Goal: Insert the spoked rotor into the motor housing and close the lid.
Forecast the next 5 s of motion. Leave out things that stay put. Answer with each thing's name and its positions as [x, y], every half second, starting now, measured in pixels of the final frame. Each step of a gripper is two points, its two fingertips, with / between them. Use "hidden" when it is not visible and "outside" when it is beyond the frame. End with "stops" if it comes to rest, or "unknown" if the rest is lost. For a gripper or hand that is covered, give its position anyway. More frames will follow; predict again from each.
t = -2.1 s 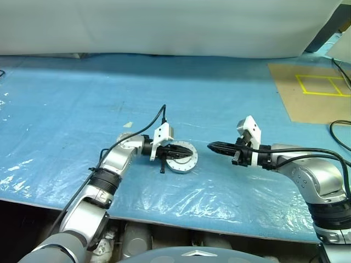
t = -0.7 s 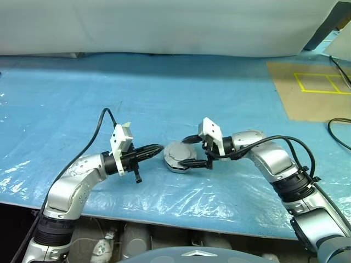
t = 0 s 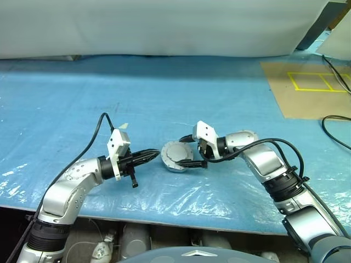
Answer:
round silver lid: [177, 155] [178, 154] [181, 152] [180, 151] [179, 151] [180, 151] [182, 150] [180, 151] [185, 152] stops
round silver motor housing: [177, 158] [178, 158] [179, 157] [179, 156] [178, 155] [180, 154] [182, 153] [180, 155] [185, 155] stops
left gripper: [160, 152]/[159, 151] [161, 153]/[159, 151] [163, 155]/[161, 153] [164, 154]/[162, 153] [165, 153]/[163, 152] [167, 152]/[165, 150] [169, 152]/[167, 150] [171, 151]/[169, 150] [172, 151]/[170, 149] [173, 150]/[171, 148] [178, 150]/[176, 149]
right gripper: [175, 163]/[179, 140] [176, 162]/[178, 143] [179, 160]/[182, 140] [178, 159]/[181, 140] [177, 158]/[180, 140] [177, 158]/[180, 140] [180, 157]/[182, 139] [178, 158]/[181, 140] [183, 158]/[186, 141] stops

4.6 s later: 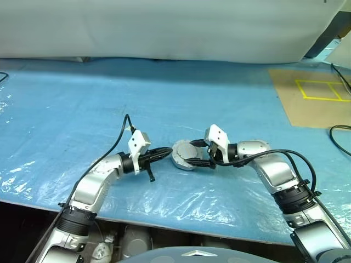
round silver lid: [187, 153] [187, 153] [186, 153] [188, 153] [190, 153] [191, 153] [191, 153] [190, 153] [189, 153] [186, 152] [180, 149]
round silver motor housing: [187, 157] [187, 157] [186, 157] [188, 157] [190, 157] [191, 157] [191, 157] [190, 156] [189, 156] [186, 155] [180, 152]
left gripper: [173, 150]/[172, 148] [179, 150]/[177, 149] [184, 151]/[183, 150] [186, 150]/[184, 149] [187, 149]/[185, 148] [187, 149]/[185, 148] [186, 150]/[184, 149] [186, 151]/[184, 150] [186, 150]/[185, 149] [179, 133]/[177, 132] [164, 130]/[161, 132]
right gripper: [184, 160]/[189, 142] [184, 161]/[188, 143] [183, 161]/[187, 143] [186, 155]/[192, 139] [190, 147]/[199, 134] [196, 148]/[203, 141] [197, 155]/[201, 158] [196, 152]/[199, 157] [198, 151]/[201, 156] [196, 149]/[198, 154] [191, 143]/[193, 150]

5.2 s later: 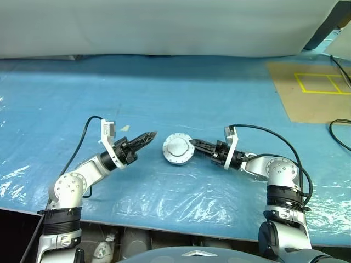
round silver lid: [178, 147] [175, 134] [165, 115] [162, 116] [160, 116] [160, 116] [140, 113] [119, 110] [107, 110] [100, 112] [96, 114]
round silver motor housing: [178, 151] [175, 137] [166, 118] [162, 118] [160, 119] [161, 118] [140, 115] [120, 112] [108, 113] [101, 116] [97, 117]
left gripper: [157, 131]/[154, 134] [139, 122]/[137, 128] [135, 116]/[141, 125] [148, 115]/[149, 127] [160, 111]/[158, 124] [166, 112]/[163, 119] [144, 108]/[143, 115] [123, 104]/[123, 111] [107, 104]/[108, 112] [94, 106]/[96, 116] [87, 115]/[88, 121]
right gripper: [189, 141]/[191, 148] [187, 128]/[189, 135] [179, 110]/[182, 118] [175, 110]/[178, 119] [173, 110]/[176, 119] [174, 110]/[177, 118] [172, 112]/[175, 119] [170, 115]/[174, 120] [171, 116]/[174, 121] [171, 116]/[175, 121] [175, 119]/[179, 122]

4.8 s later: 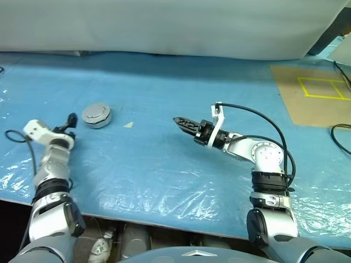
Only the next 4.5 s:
left gripper: [72, 113]/[75, 122] [110, 119]/[107, 119] [147, 124]/[138, 117] [161, 128]/[149, 117] [159, 127]/[146, 117] [158, 126]/[145, 116] [158, 126]/[145, 116] [159, 125]/[146, 116] [160, 124]/[147, 114] [161, 122]/[147, 112]
right gripper: [173, 118]/[176, 123] [178, 121]/[184, 121] [184, 123]/[192, 119] [184, 124]/[193, 118] [181, 123]/[190, 117] [180, 124]/[189, 117] stops

